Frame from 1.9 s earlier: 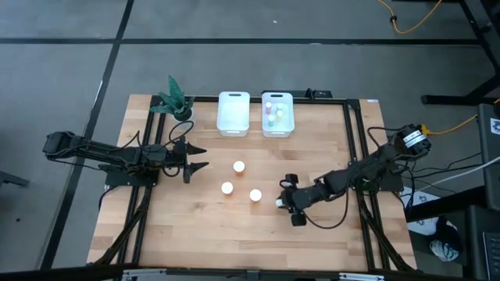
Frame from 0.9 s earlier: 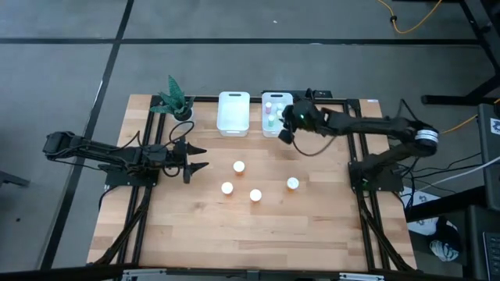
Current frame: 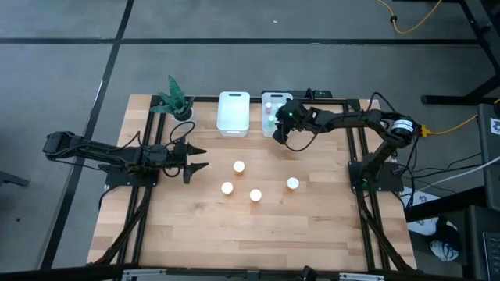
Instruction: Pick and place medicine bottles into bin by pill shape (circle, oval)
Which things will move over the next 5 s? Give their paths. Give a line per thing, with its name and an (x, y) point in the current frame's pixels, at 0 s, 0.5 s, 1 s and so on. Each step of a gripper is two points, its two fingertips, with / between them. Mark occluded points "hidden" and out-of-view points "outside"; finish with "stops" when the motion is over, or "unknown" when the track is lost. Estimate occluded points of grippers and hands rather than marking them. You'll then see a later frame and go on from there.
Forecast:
orange pill bottle with white cap: (292, 185) (292, 185) (292, 185) (292, 185) (291, 184) (289, 184) (285, 180) (276, 174) (260, 164) (253, 160) (253, 160)
robot's left gripper: (207, 152)/(209, 163) (207, 152)/(209, 163) (207, 152)/(209, 163) (207, 152)/(209, 163) (207, 152)/(209, 163) (207, 152)/(209, 163) (207, 152)/(209, 163) (207, 152)/(209, 163) (207, 152)/(209, 163) (208, 152)/(209, 163) (216, 171)/(215, 185)
robot's right gripper: (276, 124)/(279, 119) (275, 125)/(279, 118) (281, 125)/(285, 119) (296, 159)/(298, 151) (308, 191)/(309, 183) (297, 194)/(298, 186) (294, 191)/(295, 183) (279, 181)/(281, 173) (261, 163)/(264, 156) (279, 168)/(282, 161) (291, 175)/(293, 167)

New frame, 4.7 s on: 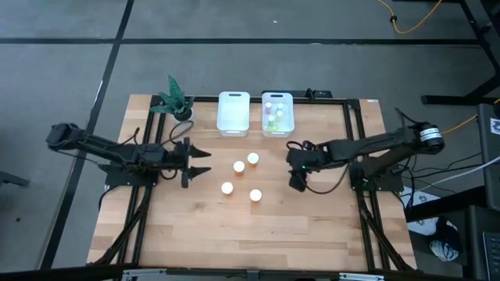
orange pill bottle with white cap: (227, 189) (227, 189) (229, 188) (236, 181) (238, 168) (240, 172) (241, 174) (241, 174) (241, 174) (239, 173) (234, 167)
orange pill bottle with white cap: (239, 168) (239, 168) (239, 168) (239, 165) (238, 157) stops
orange pill bottle with white cap: (255, 196) (255, 196) (255, 196) (255, 196) (255, 196) (255, 196) (255, 196) (255, 196) (254, 194) (248, 182) (244, 171)
robot's left gripper: (212, 156)/(212, 168) (216, 181)/(217, 194) (215, 191)/(220, 200) (233, 178)/(238, 190) (233, 159)/(240, 168) (234, 178)/(239, 188) (235, 181)/(240, 193) stops
robot's right gripper: (289, 172)/(292, 164) (293, 175)/(295, 167) (300, 175)/(302, 167) (300, 175)/(302, 167) (300, 175)/(301, 167) (300, 175)/(302, 167) (285, 195)/(285, 186) (277, 210)/(276, 202) (261, 215)/(261, 207) (253, 192)/(255, 185) (250, 176)/(253, 170)

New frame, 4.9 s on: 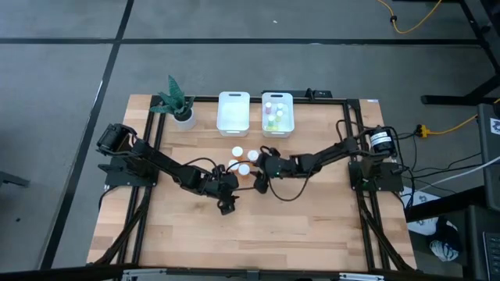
orange pill bottle with white cap: (237, 154) (237, 154) (237, 154) (237, 154) (237, 154) (237, 154) (237, 154) (239, 154) (240, 153) (240, 136) (240, 111)
robot's left gripper: (235, 183)/(238, 195) (235, 182)/(239, 194) (235, 182)/(239, 194) (224, 168)/(228, 181) (219, 148)/(224, 161) (219, 135)/(225, 146) (226, 140)/(229, 153) (234, 147)/(235, 158) (240, 145)/(242, 157) (244, 137)/(246, 146) (236, 99)/(240, 107)
robot's right gripper: (250, 173)/(254, 166) (258, 172)/(261, 165) (258, 174)/(262, 165) (259, 170)/(266, 159) (261, 170)/(267, 159) (270, 178)/(275, 167) (285, 182)/(287, 168) stops

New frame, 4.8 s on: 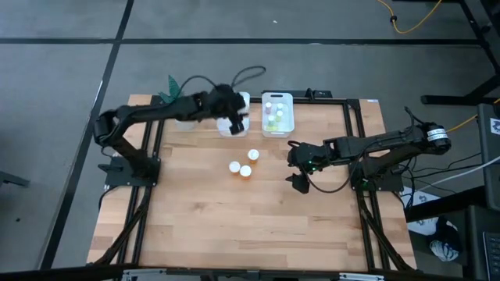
orange pill bottle with white cap: (234, 169) (234, 169) (234, 169) (234, 169) (234, 169) (234, 169) (236, 168) (235, 165) (228, 137) (224, 118) (227, 120)
robot's left gripper: (243, 105)/(246, 114) (236, 101)/(240, 108) (233, 102)/(240, 111) (240, 106)/(245, 117) (221, 138)/(225, 150) (222, 157)/(224, 169) (236, 162)/(237, 174) (237, 163)/(238, 170) (231, 126)/(234, 133) (226, 118)/(230, 124) (230, 118)/(234, 126)

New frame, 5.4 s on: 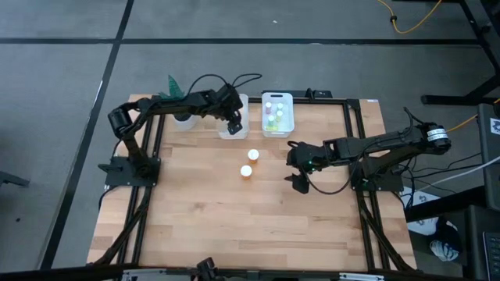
orange pill bottle with white cap: (253, 157) (253, 157) (253, 157) (253, 156) (251, 155) (247, 144) (244, 133) (241, 123) stops
robot's left gripper: (235, 113)/(239, 122) (222, 125)/(225, 136) (205, 130)/(208, 142) (191, 136)/(196, 147) (194, 139)/(200, 149) (198, 137)/(205, 147) stops
robot's right gripper: (286, 179)/(288, 166) (274, 174)/(276, 161) (259, 165)/(262, 153) (249, 160)/(251, 147) (249, 158)/(251, 149) (235, 131)/(237, 121) (241, 124)/(243, 115) (238, 125)/(241, 116) (238, 125)/(241, 116) (238, 125)/(241, 116) (242, 141)/(243, 130)

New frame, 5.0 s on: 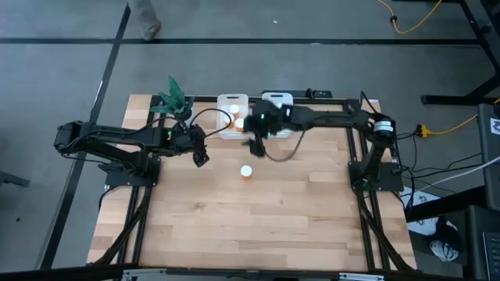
orange pill bottle with white cap: (246, 173) (246, 173) (246, 173) (246, 173) (246, 173) (246, 173) (246, 173) (246, 173) (246, 173) (244, 170) (237, 133)
robot's right gripper: (242, 141)/(243, 130) (256, 176)/(255, 164) (258, 178)/(258, 166) (258, 178)/(258, 166) (258, 178)/(258, 166) (257, 178)/(257, 166) (257, 178)/(257, 166) (255, 180)/(256, 163) (245, 179)/(247, 164) (243, 176)/(245, 166) (230, 135)/(232, 125)

